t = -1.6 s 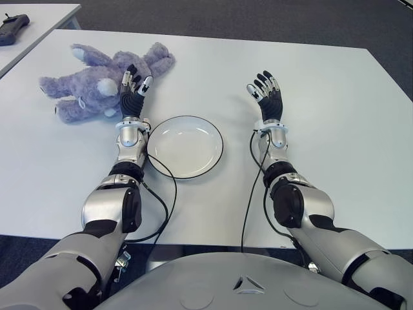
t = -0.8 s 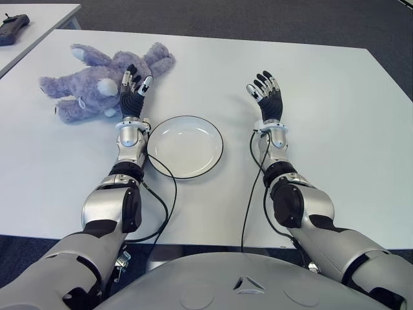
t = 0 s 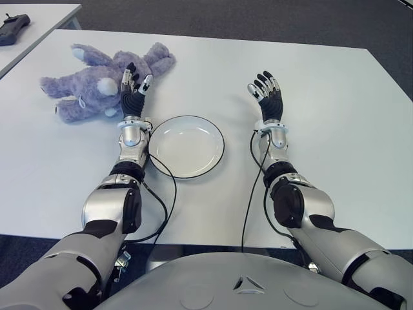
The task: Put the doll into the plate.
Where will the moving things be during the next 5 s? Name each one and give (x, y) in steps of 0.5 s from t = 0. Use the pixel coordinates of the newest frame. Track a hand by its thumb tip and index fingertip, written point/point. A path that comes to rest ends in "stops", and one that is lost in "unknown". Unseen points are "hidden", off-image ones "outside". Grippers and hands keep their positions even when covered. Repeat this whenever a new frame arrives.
purple plush bunny doll: (103, 82) (101, 82) (98, 83) (96, 83) (93, 83) stops
left robot hand: (152, 76)/(132, 63) (159, 78)/(134, 56) (166, 81)/(136, 50) (169, 83)/(136, 46) (164, 86)/(131, 48) (152, 92)/(120, 55) (138, 89)/(114, 57) (136, 84)/(114, 52) (137, 78)/(116, 44) (143, 60)/(116, 17) (143, 50)/(112, 4)

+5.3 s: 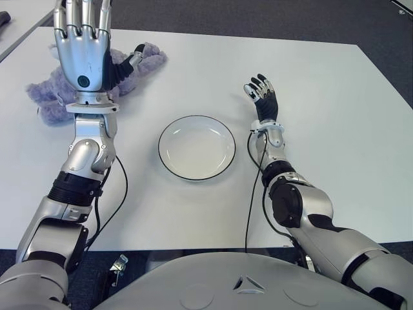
left robot hand: (143, 45)/(109, 0) (132, 50)/(100, 5) (121, 56)/(91, 10) (112, 59)/(83, 15) (104, 58)/(76, 19) (101, 54)/(74, 17) (101, 49)/(76, 13) (108, 48)/(85, 15) (115, 52)/(93, 22) (118, 58)/(98, 30) (120, 62)/(100, 35)

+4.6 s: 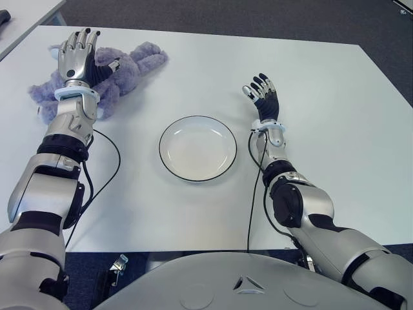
left robot hand: (119, 59)/(99, 32) (121, 62)/(100, 36) (122, 65)/(101, 40) (122, 67)/(102, 43) (121, 68)/(102, 44) (117, 68)/(101, 45) (110, 67)/(99, 47) (104, 66)/(97, 50) (103, 66)/(98, 55) (102, 67)/(98, 57) (102, 67)/(97, 58)

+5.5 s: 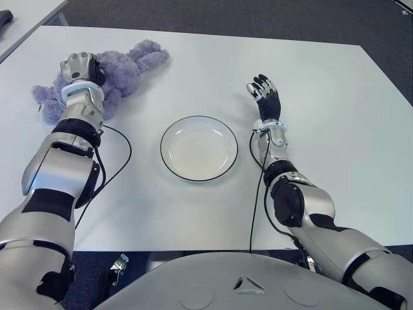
purple plush bunny doll: (96, 83) (97, 83) (101, 84) (109, 87) (113, 87) (116, 87) stops
left robot hand: (100, 67)/(97, 59) (100, 66)/(97, 59) (103, 65)/(101, 59) (110, 62)/(107, 55) (118, 59)/(119, 54) (127, 57)/(129, 53) (131, 56)/(134, 52) (134, 57)/(137, 52) (132, 57)/(131, 48) (136, 60)/(122, 35) (138, 62)/(120, 34)

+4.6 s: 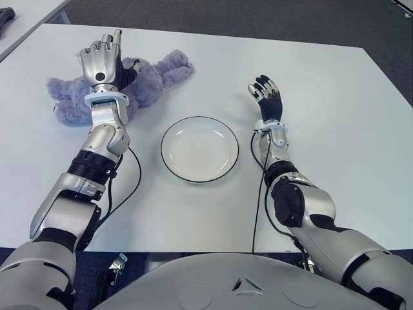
left robot hand: (138, 61)/(119, 30) (139, 62)/(120, 35) (139, 64)/(120, 39) (141, 66)/(123, 44) (142, 67)/(126, 47) (150, 68)/(135, 50) (160, 72)/(146, 54) (162, 73)/(149, 56) (160, 72)/(148, 56) (157, 73)/(147, 56) (154, 73)/(146, 57)

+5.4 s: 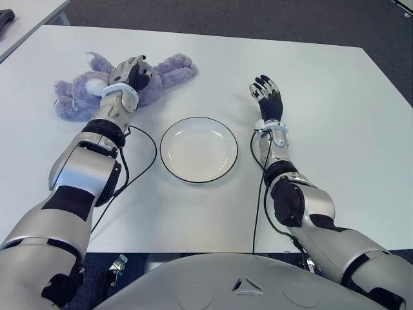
purple plush bunny doll: (119, 87) (118, 88) (117, 90) (116, 92) (116, 92) (115, 94) (113, 96) (111, 97) stops
left robot hand: (150, 73)/(145, 57) (146, 74)/(144, 59) (143, 72)/(143, 66) (142, 73)/(143, 70) (142, 74)/(143, 71) (141, 74)/(142, 72) stops

